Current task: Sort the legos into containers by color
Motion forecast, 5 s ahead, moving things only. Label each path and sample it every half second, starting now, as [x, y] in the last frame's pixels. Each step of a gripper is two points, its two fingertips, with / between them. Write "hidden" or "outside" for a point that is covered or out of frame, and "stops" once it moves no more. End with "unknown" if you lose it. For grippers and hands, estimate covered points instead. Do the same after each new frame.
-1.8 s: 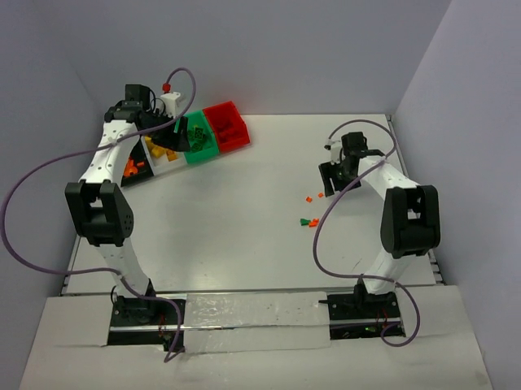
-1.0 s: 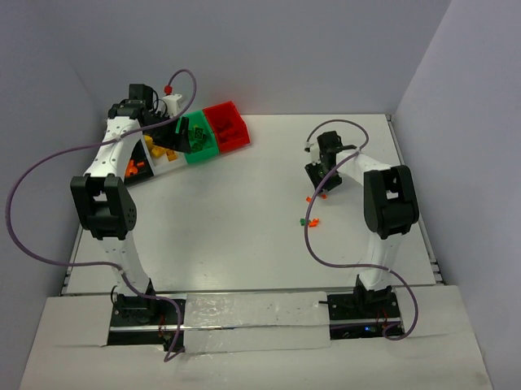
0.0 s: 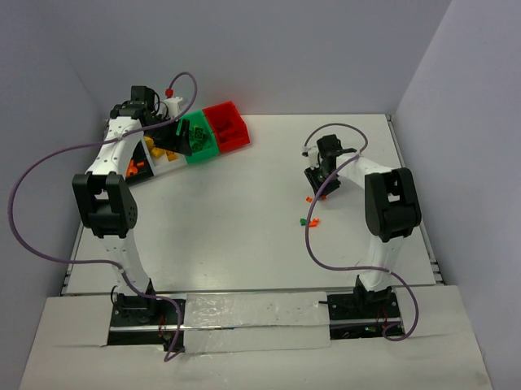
small orange lego: [323, 197] [323, 197] [322, 198] hidden [247, 150] [244, 149] [245, 147] hidden hidden [227, 142] hidden
robot's left gripper: [178, 150]/[192, 154] [179, 151]/[192, 154] [186, 157]/[199, 159] [228, 167]/[232, 159] [235, 144]/[233, 137] [240, 146]/[239, 137] [244, 148]/[243, 141] [244, 147]/[244, 142] [244, 146]/[244, 143] [228, 138]/[227, 136] [175, 107]/[177, 106]
robot's right gripper: [317, 198]/[324, 195] [319, 199]/[325, 196] [321, 200]/[323, 199] [268, 155]/[269, 153] [247, 150]/[248, 148] [242, 149]/[244, 147] [243, 147]/[244, 145] [241, 148]/[242, 146] [240, 147]/[241, 145] [238, 154]/[251, 137] [259, 161]/[275, 145]

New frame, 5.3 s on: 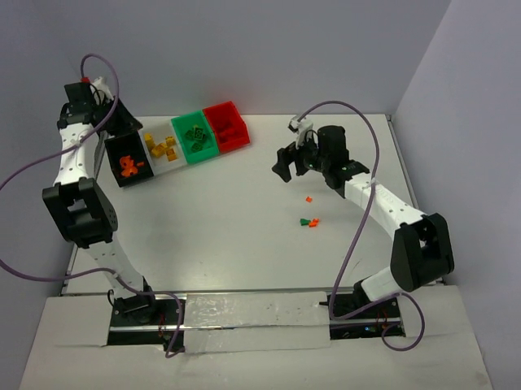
small orange lego: hidden [122, 151] [132, 158] [136, 161] [136, 161] [136, 161] [136, 161] [136, 161] hidden hidden hidden
small orange lego: [309, 199] [309, 199] [309, 199] [309, 199] [309, 200] hidden hidden [268, 137] [255, 127] hidden hidden
robot's left gripper: [139, 127]/[142, 125] [121, 150]/[125, 149] [118, 150]/[130, 147] [157, 131]/[169, 131] [155, 134]/[167, 133] [156, 133]/[168, 133] [164, 133]/[175, 132] [205, 133]/[212, 131] [237, 127]/[247, 129] [247, 120]/[258, 123] [249, 124]/[259, 126]
robot's right gripper: [273, 167]/[292, 153] [299, 176]/[320, 163] [313, 186]/[329, 177] [310, 195]/[321, 188] [304, 202]/[314, 194] [305, 201]/[310, 196] [302, 202]/[305, 199] [264, 127]/[266, 127] [254, 121]/[256, 124] stops

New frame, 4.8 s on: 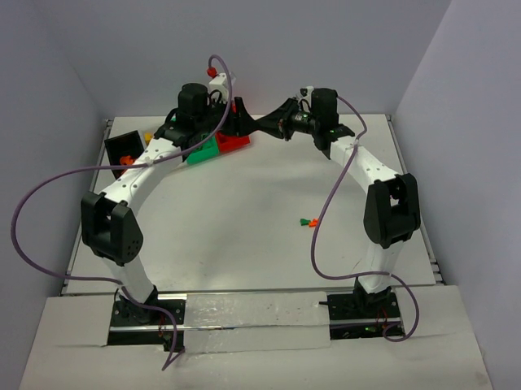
robot's left gripper: [249, 123]/[260, 126] [252, 123]/[260, 125] [258, 124]/[258, 124] [214, 136]/[214, 136] [127, 142]/[127, 142] [127, 149]/[129, 148] [120, 137]/[133, 134] [163, 130]/[175, 131] [166, 139]/[178, 139] stops
robot's right gripper: [255, 122]/[256, 126] [255, 121]/[256, 124] [256, 120]/[258, 124] [272, 116]/[280, 134] [292, 145]/[311, 146] [303, 168]/[323, 164] [315, 187]/[328, 182] [317, 214]/[322, 208] [316, 222]/[320, 216] stops

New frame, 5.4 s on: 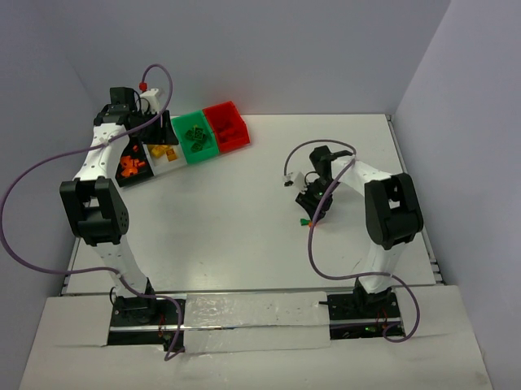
green lego: [304, 222] [302, 219] [270, 192] [250, 183] [246, 182] [244, 181] [244, 181] [240, 178] [230, 173] stops
oblong orange lego: [313, 224] [310, 221] [278, 193] [259, 184] [254, 182] [252, 181] [251, 181] [247, 179] [236, 174] stops
square orange lego: [316, 220] [314, 218] [282, 189] [263, 182] hidden hidden hidden hidden hidden [276, 199] [273, 211]
robot's left gripper: [167, 142]/[178, 142] [168, 142]/[180, 142] [216, 166]/[223, 162] [235, 177]/[243, 173] [239, 181]/[245, 178] [241, 180]/[246, 178] [243, 181]/[244, 180] [242, 178]/[244, 177] [228, 173]/[230, 172] [224, 174]/[225, 174] [225, 175]/[226, 176]
robot's right gripper: [313, 223]/[316, 216] [313, 219]/[313, 219] [281, 189]/[281, 189] [259, 176]/[259, 176] [255, 178]/[255, 178] [253, 179]/[253, 179] [252, 177]/[252, 177] [251, 178]/[251, 178] [262, 174]/[262, 174] [272, 200]/[276, 197] [265, 198]/[271, 192]

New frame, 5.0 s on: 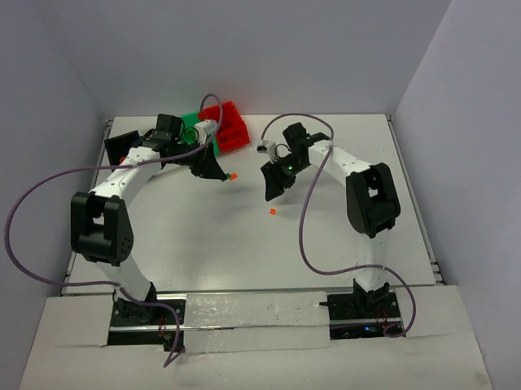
green lego: [227, 176] [237, 176] [242, 178] [244, 175] [239, 165] [219, 142] [198, 130] hidden hidden hidden hidden
oblong orange lego: [234, 176] [243, 177] [249, 179] [250, 177] [252, 178] [258, 181] [262, 170] [253, 160] [244, 149] [239, 143] [237, 145]
robot's left gripper: [225, 176]/[226, 177] [235, 176]/[235, 178] [240, 176]/[240, 178] [242, 175]/[242, 178] [237, 158]/[238, 160] [218, 132]/[220, 133] [193, 128]/[195, 128] [188, 130]/[201, 131] [231, 143]/[233, 140] [236, 151]/[236, 145] [236, 148]/[236, 147]
robot's right gripper: [266, 200]/[272, 193] [254, 184]/[255, 172] [251, 184]/[249, 171] [250, 180]/[250, 177] [252, 181]/[252, 178] [259, 183]/[260, 180] [265, 173]/[266, 171] [261, 162]/[262, 159] [244, 155]/[246, 151] [238, 146]/[240, 142] [235, 149]/[237, 144]

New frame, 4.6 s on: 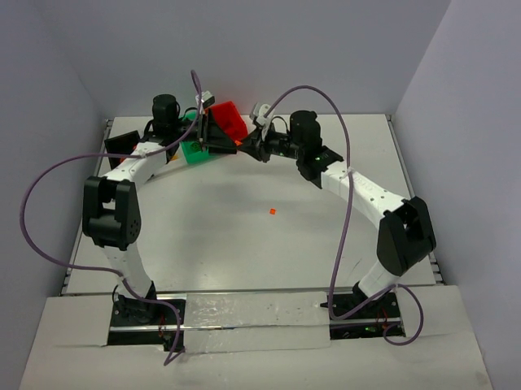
oblong orange lego: [239, 143] [237, 145] [210, 134] [161, 148] [125, 159] stops
robot's left gripper: [236, 150]/[236, 145] [236, 148]/[235, 147] [201, 131]/[201, 130] [125, 145]/[127, 144] [122, 154]/[128, 153] [173, 141]/[183, 147] [262, 197]/[260, 209] [277, 196]/[274, 207] [278, 207]/[275, 217] [277, 208]/[274, 218] [274, 211]/[273, 215]
robot's right gripper: [237, 146]/[239, 142] [235, 149]/[237, 145] [233, 160]/[244, 138] [262, 169]/[276, 152] [279, 174]/[293, 160] [296, 168]/[312, 159] [305, 166]/[321, 160] [308, 166]/[324, 160] [313, 166]/[329, 160] stops

